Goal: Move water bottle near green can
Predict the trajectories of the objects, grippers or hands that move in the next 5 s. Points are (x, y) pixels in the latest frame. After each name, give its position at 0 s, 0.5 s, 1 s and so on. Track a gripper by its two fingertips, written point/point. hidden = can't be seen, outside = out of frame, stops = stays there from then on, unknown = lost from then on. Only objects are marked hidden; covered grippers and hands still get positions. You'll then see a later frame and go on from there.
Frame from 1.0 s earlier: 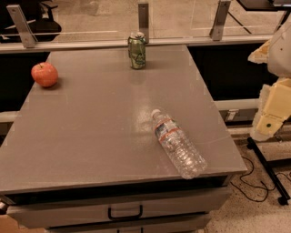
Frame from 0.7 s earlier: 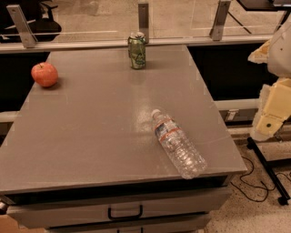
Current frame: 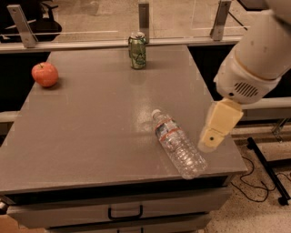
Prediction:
clear plastic water bottle: (179, 145) (179, 145) (179, 145) (179, 144) (179, 142) (190, 121) (190, 108) (185, 100) (175, 86) (171, 75) (170, 68)
robot gripper: (205, 148)/(216, 81) (176, 152)/(198, 96) (157, 162)/(189, 114) (158, 158)/(188, 127) (162, 148)/(180, 134) (175, 126)/(192, 112) (177, 112)/(192, 99) (172, 103)/(188, 91) (164, 88)/(179, 78) (160, 75)/(176, 67) (159, 67)/(176, 61)

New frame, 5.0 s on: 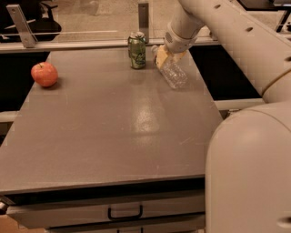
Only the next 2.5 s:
clear plastic water bottle: (170, 68) (166, 66) (159, 64) (162, 67) (162, 69) (160, 69)
robot gripper: (159, 67)/(176, 61) (155, 65)/(172, 58) (148, 63)/(165, 57) (141, 62)/(172, 55) (136, 60)/(182, 49) (146, 56)/(190, 47)

